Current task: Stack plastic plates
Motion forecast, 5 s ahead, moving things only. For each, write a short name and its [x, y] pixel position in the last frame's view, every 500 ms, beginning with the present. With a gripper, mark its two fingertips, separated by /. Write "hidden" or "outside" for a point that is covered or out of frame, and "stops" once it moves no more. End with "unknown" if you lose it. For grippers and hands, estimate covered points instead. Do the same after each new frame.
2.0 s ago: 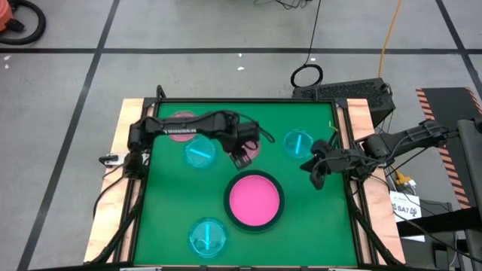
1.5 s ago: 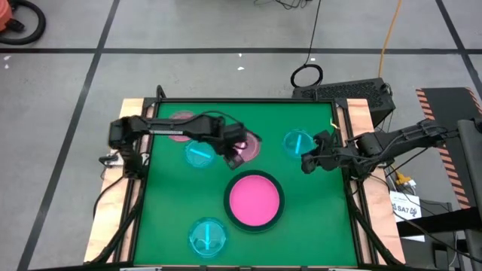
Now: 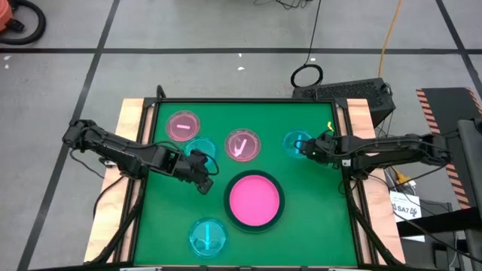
translucent blue plate: [298, 144] [298, 144] [294, 146] [282, 146] [274, 146] [270, 154] [266, 169] [259, 185] [256, 192] [256, 196] [254, 200]
robot's left gripper: [205, 175]/[210, 180] [205, 174]/[210, 178] [204, 172]/[209, 177] [194, 174]/[198, 179] [193, 173]/[197, 178] [182, 175]/[188, 180] [181, 164]/[188, 169] [182, 157]/[188, 161] [177, 150]/[184, 154] stops
robot's right gripper: [308, 156]/[313, 159] [308, 153]/[312, 156] [309, 154]/[310, 154] [296, 149]/[296, 149] [289, 149]/[289, 149] [288, 148]/[288, 148] [285, 167]/[285, 167] [278, 181]/[278, 181] [273, 188]/[273, 188] [270, 193]/[270, 193] [270, 195]/[271, 195]

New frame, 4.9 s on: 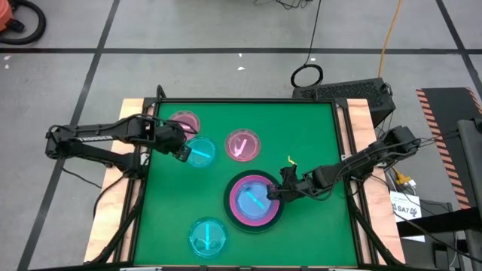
translucent blue plate: [200, 152] [200, 152] [200, 152] [200, 152] [200, 152] [200, 152] [201, 152] [206, 153] [210, 150] [215, 145] [225, 152]
robot's left gripper: [178, 147]/[185, 151] [177, 147]/[185, 151] [171, 150]/[180, 154] [180, 140]/[189, 142] [180, 147]/[188, 149] [181, 152]/[187, 153] [182, 153]/[187, 153] [191, 148]/[191, 148] [197, 145]/[197, 145] [198, 134]/[198, 134] [204, 141]/[204, 141]
robot's right gripper: [271, 195]/[271, 195] [270, 195]/[272, 195] [271, 193]/[275, 192] [277, 189]/[281, 188] stops

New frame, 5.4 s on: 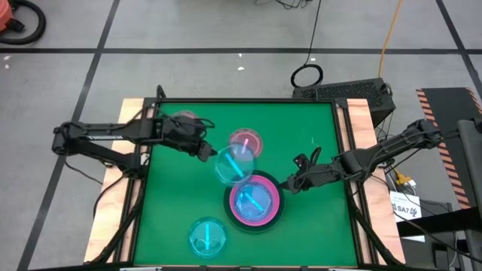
translucent blue plate: [234, 165] [241, 179] [248, 193] [252, 202] stops
robot's left gripper: [218, 153]/[218, 153] [229, 173]/[229, 173] [238, 185]/[238, 185] [238, 190]/[238, 190] [236, 187]/[239, 189] [216, 193]/[219, 197] [202, 196]/[205, 206] [196, 197]/[199, 207] [198, 212]/[200, 223] [202, 217]/[205, 227] [205, 222]/[205, 222]
robot's right gripper: [279, 185]/[280, 185] [283, 176]/[283, 176] [284, 176]/[284, 176] [284, 176]/[284, 176] [284, 176]/[284, 176] [285, 176]/[285, 176] [285, 176]/[285, 176] [285, 176]/[285, 176] stops

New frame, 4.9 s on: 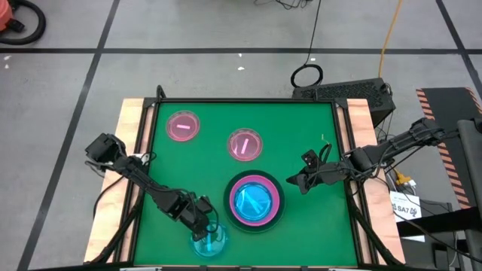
translucent blue plate: [209, 239] [215, 229] [222, 220] [228, 210] [232, 197] [236, 185] [240, 172] [240, 172] [242, 171] [243, 170] [249, 176]
robot's left gripper: [204, 221]/[205, 222] [204, 224]/[204, 224] [209, 215]/[209, 215] [217, 194]/[218, 194] [229, 173]/[229, 173] [230, 161]/[230, 161] [225, 162]/[225, 162] [225, 161]/[225, 161] [227, 161]/[227, 161] [227, 160]/[227, 160] [226, 163]/[231, 166]
robot's right gripper: [287, 180]/[287, 180] [287, 180]/[287, 180] [284, 180]/[284, 180] [276, 184]/[276, 184] [273, 173]/[276, 171] [265, 166]/[272, 165] [259, 173]/[264, 172] [259, 172]/[260, 171] [260, 171]/[260, 170] [259, 166]/[259, 166] [264, 169]/[264, 169]

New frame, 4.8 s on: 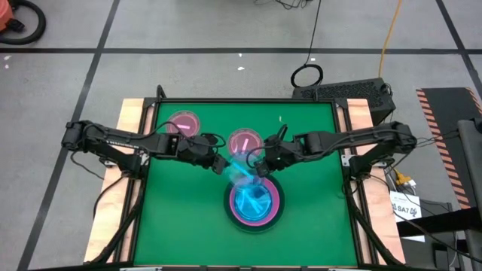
translucent blue plate: [245, 170] [255, 185] [253, 196] [253, 202] stops
robot's left gripper: [228, 163]/[231, 164] [220, 158]/[226, 162] [216, 159]/[222, 164] [216, 158]/[223, 163] [215, 155]/[222, 161] [220, 156]/[227, 162] [219, 141]/[228, 142] [222, 137]/[231, 137] [224, 137]/[233, 137] [226, 142]/[235, 141] [233, 144]/[235, 144]
robot's right gripper: [261, 166]/[261, 166] [271, 175]/[271, 175] [268, 185]/[268, 185] [266, 191]/[266, 191] [266, 192]/[269, 190] [269, 183]/[273, 179] [287, 156]/[290, 151] [294, 151]/[295, 147] [296, 144]/[297, 141] stops

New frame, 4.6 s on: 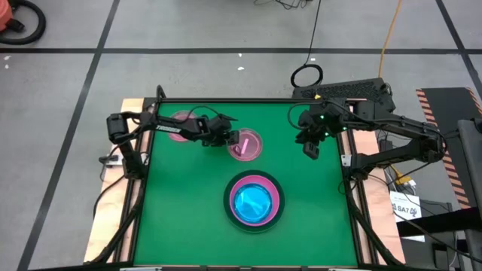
translucent pink plate: [245, 145] [249, 147] [252, 150] [256, 152] [248, 166] [240, 181] [247, 193] [253, 203] stops
robot's left gripper: [227, 143]/[236, 142] [235, 143]/[236, 143] [243, 140]/[243, 140] [239, 146]/[239, 146] [231, 165]/[231, 165] [223, 170]/[223, 170] [237, 182]/[237, 182] [241, 190]/[241, 190] [241, 190]/[241, 191] [238, 187]/[241, 189] [237, 174]/[240, 177]
robot's right gripper: [295, 141]/[296, 138] [294, 141]/[295, 139] [291, 147]/[292, 145] [295, 149]/[296, 147] [295, 154]/[296, 153] [298, 154]/[299, 151] [301, 153]/[301, 150] stops

